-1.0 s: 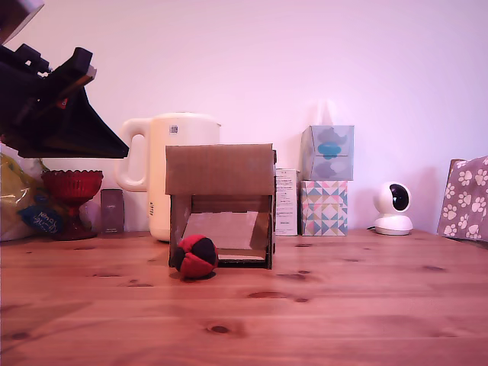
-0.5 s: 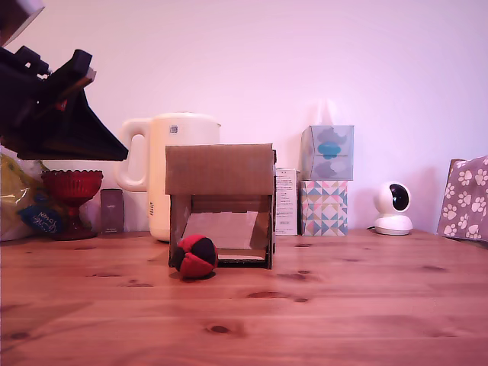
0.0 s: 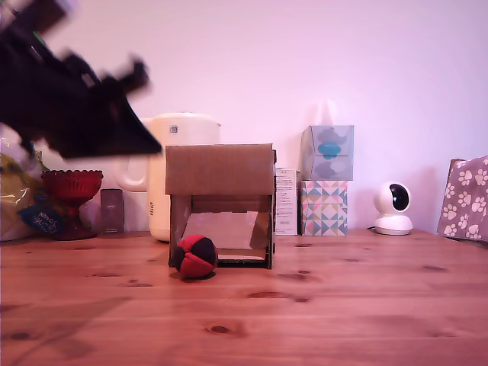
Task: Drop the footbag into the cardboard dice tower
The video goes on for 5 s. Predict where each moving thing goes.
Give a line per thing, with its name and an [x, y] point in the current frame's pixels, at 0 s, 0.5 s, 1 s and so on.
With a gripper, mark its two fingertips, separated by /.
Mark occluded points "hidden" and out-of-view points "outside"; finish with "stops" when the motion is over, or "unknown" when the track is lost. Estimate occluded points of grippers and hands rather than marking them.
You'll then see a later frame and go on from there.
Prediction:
red and black footbag: [195, 256] [195, 256] [195, 256] [195, 256] [190, 259] [187, 179] [191, 82] [210, 72] [227, 113] [223, 169] [211, 236]
black robot gripper: [159, 153]/[162, 148] [181, 204]/[185, 199] [177, 222]/[218, 219] [180, 259]/[220, 256] [186, 266]/[207, 264] [183, 182]/[200, 176] [184, 87]/[202, 80] [203, 76]/[219, 71] [218, 114]/[236, 109] [210, 123]/[229, 118] [201, 92]/[210, 87]

